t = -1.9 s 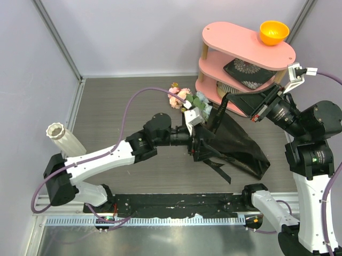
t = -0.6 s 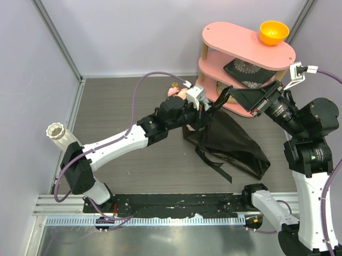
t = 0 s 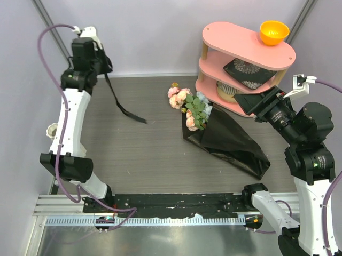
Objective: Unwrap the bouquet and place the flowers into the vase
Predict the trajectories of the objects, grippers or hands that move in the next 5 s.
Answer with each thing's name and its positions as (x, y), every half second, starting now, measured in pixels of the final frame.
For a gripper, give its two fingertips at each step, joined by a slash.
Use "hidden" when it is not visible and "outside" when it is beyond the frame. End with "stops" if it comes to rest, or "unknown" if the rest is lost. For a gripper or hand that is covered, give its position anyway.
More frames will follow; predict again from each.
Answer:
black ribbon: (118, 101) (108, 95) (102, 105) (102, 110) stops
black wrapping paper: (229, 140) (229, 140) (229, 140) (229, 140) (229, 140) (237, 133) (239, 131) (239, 131) (240, 131) (240, 133) (238, 136)
robot's left gripper: (108, 64)/(108, 64) (106, 80)/(106, 80) (82, 95)/(100, 88) (139, 91)/(154, 89) (181, 135)/(191, 137) (198, 125)/(209, 128) (204, 126)/(215, 129) (207, 133)/(217, 135) (211, 134)/(218, 135) (203, 148)/(207, 149) (189, 145)/(193, 152)
robot's right gripper: (235, 94)/(243, 97) (234, 98)/(242, 101) (228, 106)/(236, 110) (201, 157)/(208, 158) (224, 141)/(236, 145) (250, 115)/(261, 122) (241, 116)/(252, 122) (233, 116)/(242, 121) (233, 118)/(242, 123) (245, 109)/(256, 116) (216, 155)/(223, 158)

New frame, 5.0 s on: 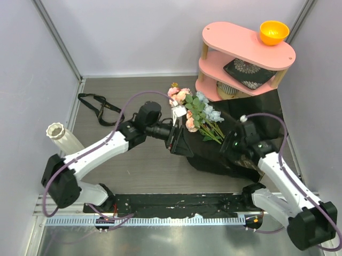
black wrapping paper: (238, 136) (235, 139) (234, 141) (234, 144) (234, 145) (234, 144) (233, 140) (238, 140) (238, 145) (240, 148) (243, 149)
robot's left gripper: (189, 148)/(193, 155) (201, 150)/(208, 153) (193, 179)/(201, 182) (195, 177)/(202, 180) (195, 177)/(202, 180) (195, 177)/(202, 181) (196, 178)/(203, 181) (201, 175)/(207, 178) (203, 171)/(210, 174) (197, 164)/(205, 169) (186, 154)/(196, 160)
robot's right gripper: (218, 150)/(224, 153) (220, 148)/(230, 153) (222, 143)/(227, 146) (222, 154)/(226, 156) (225, 151)/(234, 153) (239, 149)/(239, 149) (269, 141)/(269, 141) (302, 154)/(301, 166) (251, 115)/(266, 124) (261, 144)/(270, 156) (230, 122)/(241, 126)

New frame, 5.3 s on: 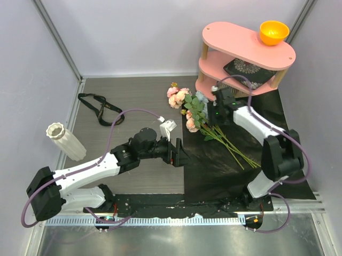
peach rose stem: (200, 116) (200, 116) (199, 117) (202, 114) (204, 109) (204, 99) (197, 114) (198, 120) (193, 114) (193, 111) (193, 111)
peach rose stem: (207, 133) (207, 133) (207, 134) (207, 134) (206, 134) (203, 134) (198, 152) stops
pink rose stem: (197, 115) (197, 115) (197, 115) (197, 114) (198, 110) (195, 105) (188, 121) (185, 122) (179, 124) stops
robot's left gripper: (183, 155)/(193, 161) (181, 156)/(192, 162) (181, 157)/(192, 162) (181, 157)/(192, 162) (181, 156)/(192, 161) (175, 143)/(185, 146) (172, 135)/(180, 131) (168, 136)/(177, 132) (171, 139)/(178, 133) (193, 123)/(194, 113) (194, 116)/(196, 107)
robot's right gripper: (210, 124)/(219, 124) (215, 126)/(220, 124) (215, 129)/(219, 127) (212, 132)/(216, 130) (215, 120)/(216, 120) (205, 101)/(206, 101) (208, 118)/(209, 118) (202, 123)/(203, 123) (202, 128)/(203, 127) (200, 123)/(200, 122) (201, 124)/(202, 124)

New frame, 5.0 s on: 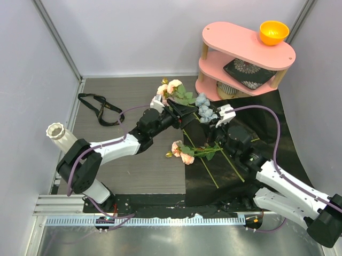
peach rose stem: (193, 111) (187, 107) (168, 90) (127, 71) (46, 46) (24, 46) (24, 52) (23, 78) (24, 102) (24, 112) (25, 113)
robot's left gripper: (194, 116)/(196, 108) (193, 122)/(196, 112) (195, 113)/(196, 112) (140, 84)/(142, 84) (60, 67)/(62, 67) (28, 52)/(30, 51) (23, 63)/(24, 63) (28, 95)/(30, 94) (25, 114)/(41, 98) (27, 110)/(45, 88) (104, 86)/(118, 80)
robot's right gripper: (201, 124)/(202, 123) (201, 124)/(202, 123) (198, 127)/(201, 127) (200, 124)/(208, 121) (195, 127)/(204, 124) (195, 127)/(203, 123) (196, 126)/(204, 122) (196, 128)/(205, 124) (196, 130)/(204, 126) (194, 136)/(203, 132) (196, 146)/(203, 142)

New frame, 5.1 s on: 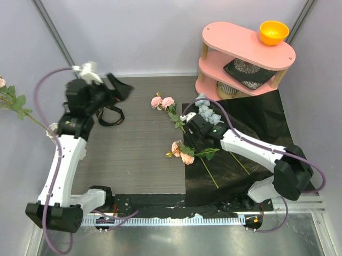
peach rose stem: (200, 151) (200, 151) (200, 151) (200, 151) (200, 149) (199, 135) (199, 121) (198, 109) (188, 111) (179, 113) (176, 114)
robot's left gripper: (119, 91)/(132, 87) (160, 137)/(173, 137) (161, 151)/(174, 149) (160, 153)/(171, 152) (160, 150)/(171, 151) (159, 150)/(170, 151) (156, 151)/(168, 152) (161, 145)/(171, 146) (182, 140)/(187, 143) (183, 138)/(189, 141) (176, 136)/(183, 139)
robot's right gripper: (197, 147)/(204, 142) (204, 142)/(211, 137) (202, 146)/(208, 139) (214, 150)/(217, 141) (210, 150)/(212, 142) (211, 151)/(212, 144) (211, 144)/(211, 144) (207, 117)/(207, 116) (181, 125)/(181, 124) (181, 128)/(181, 127) (179, 130)/(179, 130)

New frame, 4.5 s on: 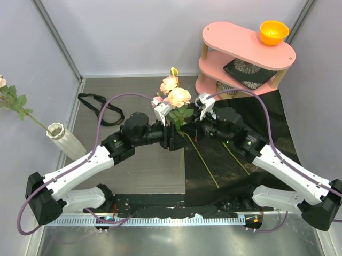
peach rose stem: (178, 113) (176, 114) (167, 112) (70, 76) (45, 72) (28, 72) (40, 87) (50, 102) (45, 103) stops
robot's left gripper: (183, 137)/(189, 142) (177, 135)/(183, 139) (172, 134)/(172, 134) (83, 94)/(84, 94) (35, 77)/(36, 77) (30, 86)/(31, 86) (30, 108)/(51, 93) (53, 108)/(74, 94) (109, 101)/(123, 99) (141, 129)/(151, 130) (142, 133)/(152, 135)
robot's right gripper: (181, 127)/(181, 127) (179, 131)/(179, 130) (173, 134)/(182, 124) (189, 125)/(205, 117) (187, 129)/(202, 121) (186, 130)/(202, 121) (186, 130)/(201, 122) (183, 135)/(199, 128) (185, 138)/(195, 133) (179, 131)/(186, 128) (184, 135)/(189, 132)

